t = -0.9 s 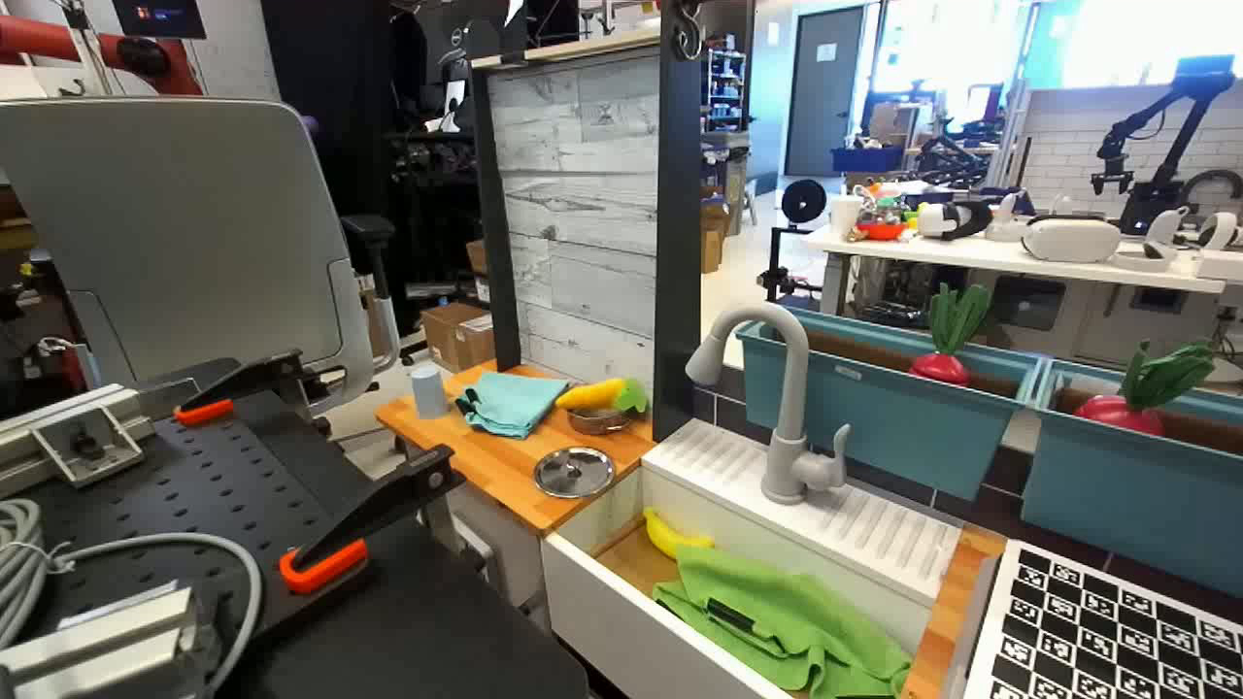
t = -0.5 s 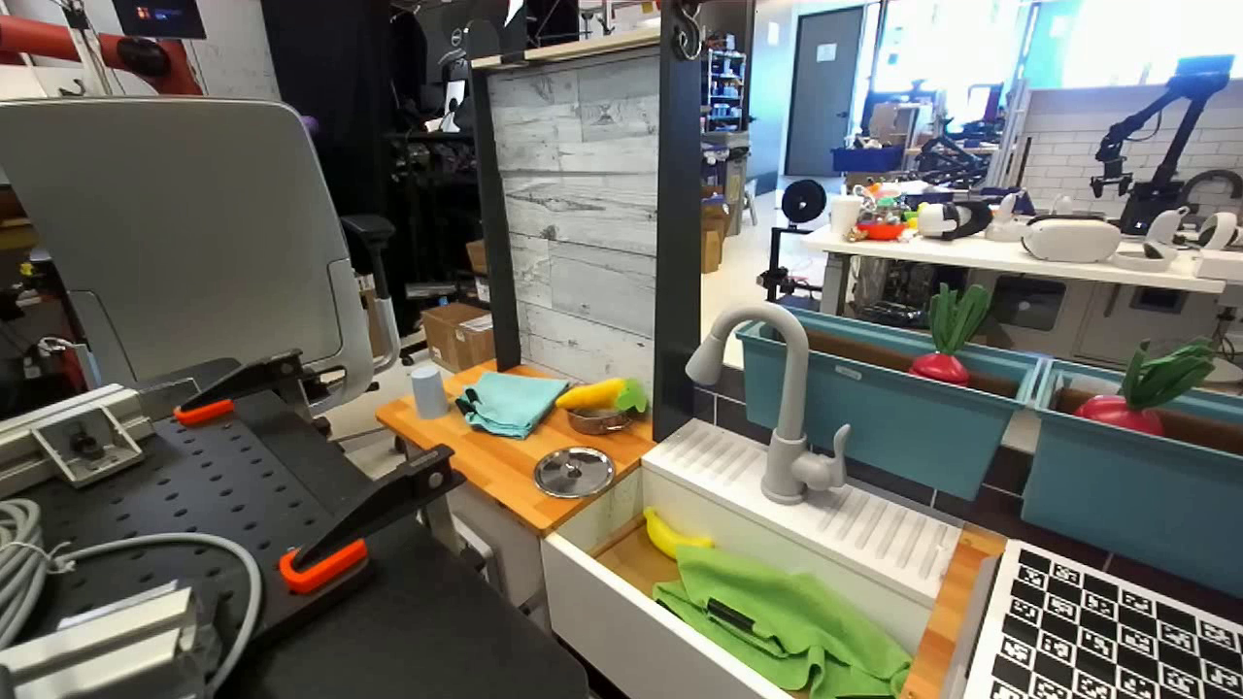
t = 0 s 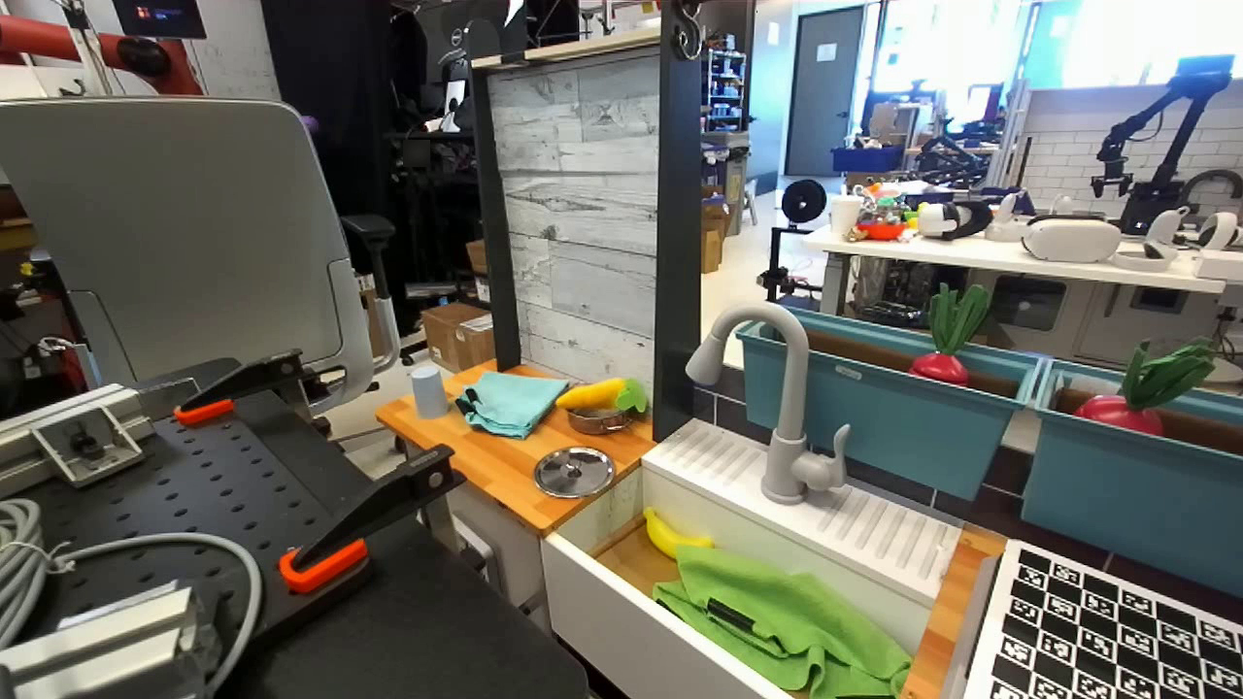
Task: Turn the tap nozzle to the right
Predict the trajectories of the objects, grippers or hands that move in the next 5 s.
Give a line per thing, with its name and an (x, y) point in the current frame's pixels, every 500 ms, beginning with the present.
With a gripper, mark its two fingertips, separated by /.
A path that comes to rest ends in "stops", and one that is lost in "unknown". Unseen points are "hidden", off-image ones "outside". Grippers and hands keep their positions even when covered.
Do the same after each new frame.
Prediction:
gripper: outside outside (552, 84)/(507, 104) (659, 183)/(625, 180) (710, 262)/(688, 244) (718, 315)/(704, 287) (720, 338)/(708, 306) (721, 337)/(713, 319) (714, 322)/(712, 319) (730, 346)/(721, 325) (733, 349)/(729, 340)

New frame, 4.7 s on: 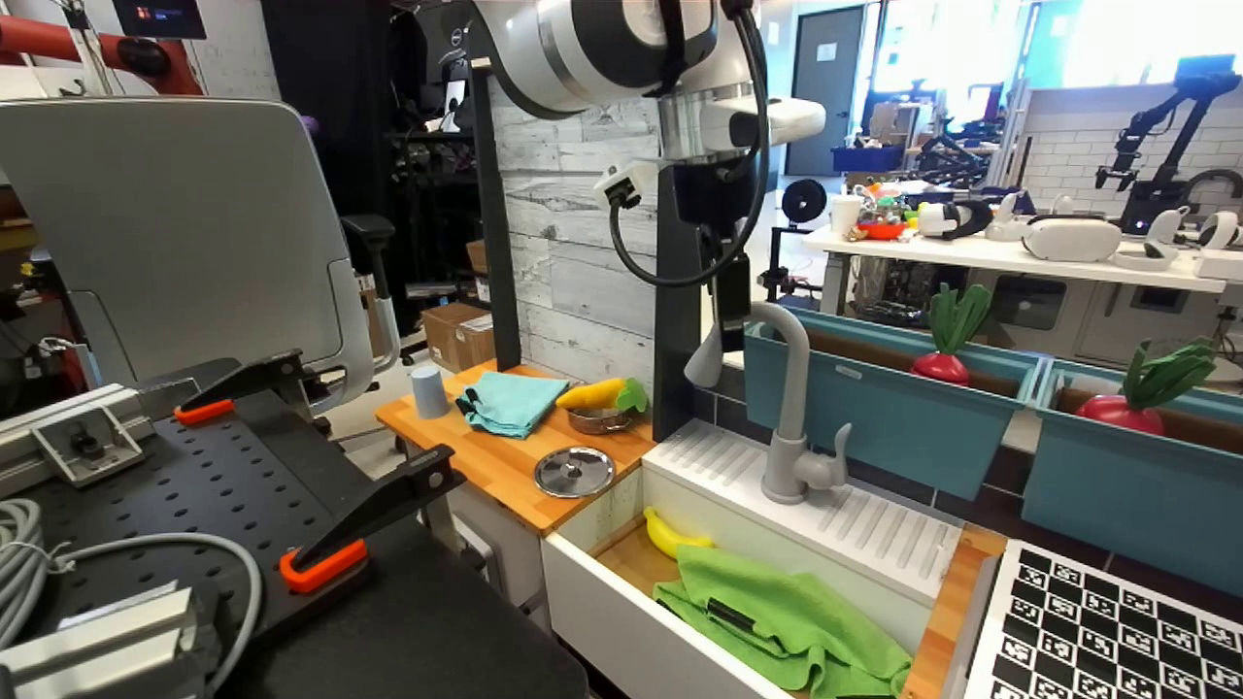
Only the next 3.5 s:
gripper: (734, 351)/(725, 331) (732, 349)/(728, 340) (732, 352)/(728, 343) (750, 374)/(741, 364) (757, 380)/(743, 365) (779, 406)/(742, 364) (781, 408)/(742, 364) (780, 384)/(736, 343)

